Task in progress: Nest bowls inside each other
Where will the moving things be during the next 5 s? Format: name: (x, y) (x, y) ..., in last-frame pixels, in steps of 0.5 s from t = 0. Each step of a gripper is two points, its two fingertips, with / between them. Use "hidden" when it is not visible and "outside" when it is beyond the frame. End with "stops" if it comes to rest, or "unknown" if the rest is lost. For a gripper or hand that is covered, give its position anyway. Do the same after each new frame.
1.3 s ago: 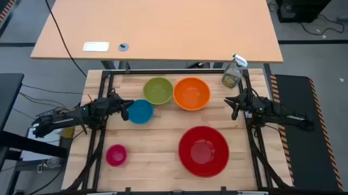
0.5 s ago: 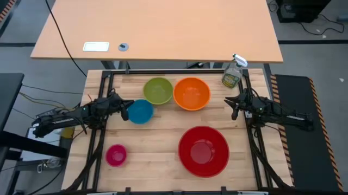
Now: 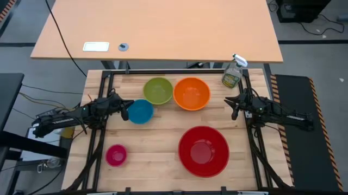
robot's left gripper: (134, 101)/(134, 101) (134, 101)/(134, 101) (133, 95)/(133, 95) (129, 87)/(129, 87) (130, 87)/(130, 86) (131, 87)/(131, 87) (121, 77)/(121, 77) (135, 85)/(135, 85) (144, 82)/(144, 82) (151, 81)/(151, 81) (153, 85)/(153, 85)
robot's right gripper: (224, 100)/(226, 98) (224, 100)/(226, 98) (224, 100)/(226, 98) (224, 100)/(225, 98) (224, 100)/(225, 98) (225, 97)/(226, 95) (234, 80)/(235, 79) (221, 74)/(222, 73) (198, 62)/(199, 62) (188, 67)/(188, 66) (204, 76)/(205, 76)

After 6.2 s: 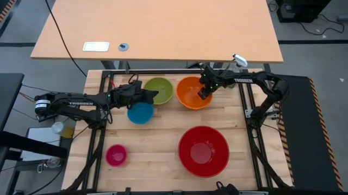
orange bowl: (194, 93) (196, 96) (201, 99) (206, 112) (204, 132) (202, 143) (206, 147) (207, 148) stops
robot's left gripper: (157, 91)/(159, 92) (157, 91)/(159, 92) (155, 87)/(157, 88) (151, 79)/(154, 80) (156, 80)/(158, 81) (159, 98)/(161, 101) (152, 109)/(155, 112) (150, 110)/(153, 112) (149, 109)/(152, 112) (150, 109)/(152, 111) (147, 103)/(150, 105)
robot's right gripper: (203, 94)/(206, 90) (204, 90)/(204, 89) (206, 88)/(206, 87) (203, 99)/(203, 99) (196, 121)/(196, 120) (199, 128)/(199, 127) (208, 132)/(209, 131) (209, 137)/(210, 133) (213, 129)/(216, 124) (204, 121)/(208, 117) (184, 105)/(187, 102)

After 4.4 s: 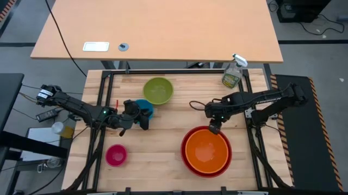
green bowl: (158, 90) (158, 90) (158, 90) (158, 90) (159, 92) (161, 95) (165, 97) (174, 106) (189, 122) (210, 150) (209, 151)
robot's left gripper: (150, 109)/(153, 112) (147, 103)/(150, 105) (147, 102)/(150, 104) (147, 103)/(150, 105) (147, 103)/(150, 105) (147, 103)/(150, 104) (147, 103)/(150, 104) (145, 102)/(147, 104) (139, 101)/(142, 102) (138, 96)/(141, 97) (135, 103)/(140, 105)
robot's right gripper: (211, 125)/(214, 120) (187, 108)/(190, 105) (173, 93)/(177, 90) (171, 84)/(176, 81) (171, 85)/(177, 81) (171, 87)/(174, 85) (171, 88)/(172, 87) (174, 94)/(174, 93) (183, 106)/(183, 105) (200, 136)/(200, 134) (201, 140)/(200, 136)

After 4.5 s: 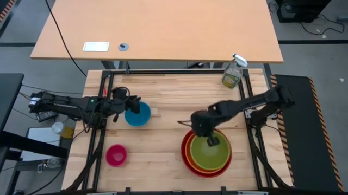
blue bowl: (138, 114) (138, 114) (138, 114) (139, 114) (149, 112) (158, 111) (176, 118) (198, 134) (205, 149) stops
robot's left gripper: (138, 96)/(141, 97) (135, 103)/(140, 105) (131, 104)/(137, 107) (127, 106)/(133, 108) (132, 109)/(135, 110) (150, 104)/(150, 105) (170, 109)/(170, 109) (198, 119)/(198, 119) (206, 135)/(206, 135) (207, 137)/(207, 142) (198, 127)/(199, 134)
robot's right gripper: (200, 136)/(200, 134) (201, 140)/(200, 136) (203, 142)/(200, 134) (195, 128)/(194, 120) (194, 126)/(192, 118) (197, 120)/(196, 114) (205, 104)/(205, 98) (220, 80)/(223, 76) (217, 86)/(221, 81) (214, 88)/(217, 83) (214, 85)/(218, 81)

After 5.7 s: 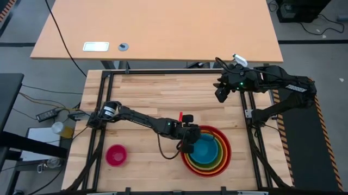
pink bowl: (116, 155) (116, 155) (116, 155) (116, 155) (116, 155) (116, 155) (118, 156) (133, 152) (162, 143) (188, 134) (194, 127)
robot's left gripper: (196, 131)/(196, 136) (184, 122)/(185, 128) (137, 140)/(137, 145) (122, 139)/(122, 144) (119, 142)/(118, 147) (118, 143)/(118, 148) (118, 148)/(118, 148) (131, 146)/(131, 146) (163, 135)/(163, 135) (187, 126)/(187, 126) (189, 119)/(189, 119)
robot's right gripper: (214, 85)/(218, 80) (214, 84)/(218, 80) (212, 83)/(215, 78) (211, 84)/(215, 79) (211, 84)/(215, 79) (211, 84)/(215, 79) (211, 84)/(215, 79) (210, 83)/(213, 78) (204, 90)/(207, 85) (210, 105)/(213, 101) (205, 115)/(209, 111)

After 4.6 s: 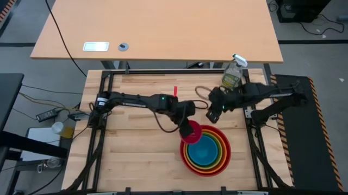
pink bowl: (191, 132) (195, 126) (199, 121) (200, 121) (202, 126) (203, 137) (203, 149) (202, 154) (203, 152) stops
robot's left gripper: (187, 124)/(187, 124) (191, 118)/(191, 118) (193, 115)/(193, 115) (193, 116)/(194, 117) (190, 111)/(193, 116) (181, 106)/(185, 114) (177, 108)/(179, 117) (168, 108)/(170, 117) (166, 110)/(168, 119) (161, 108)/(163, 115) (139, 103)/(141, 107)
robot's right gripper: (208, 109)/(212, 104) (204, 116)/(208, 112) (204, 116)/(208, 112) (206, 116)/(206, 115) (207, 118)/(208, 117) (207, 126)/(208, 125) (203, 136)/(204, 135) (201, 144)/(201, 143) (202, 147)/(202, 143) (204, 139)/(205, 133) (208, 115)/(209, 112)

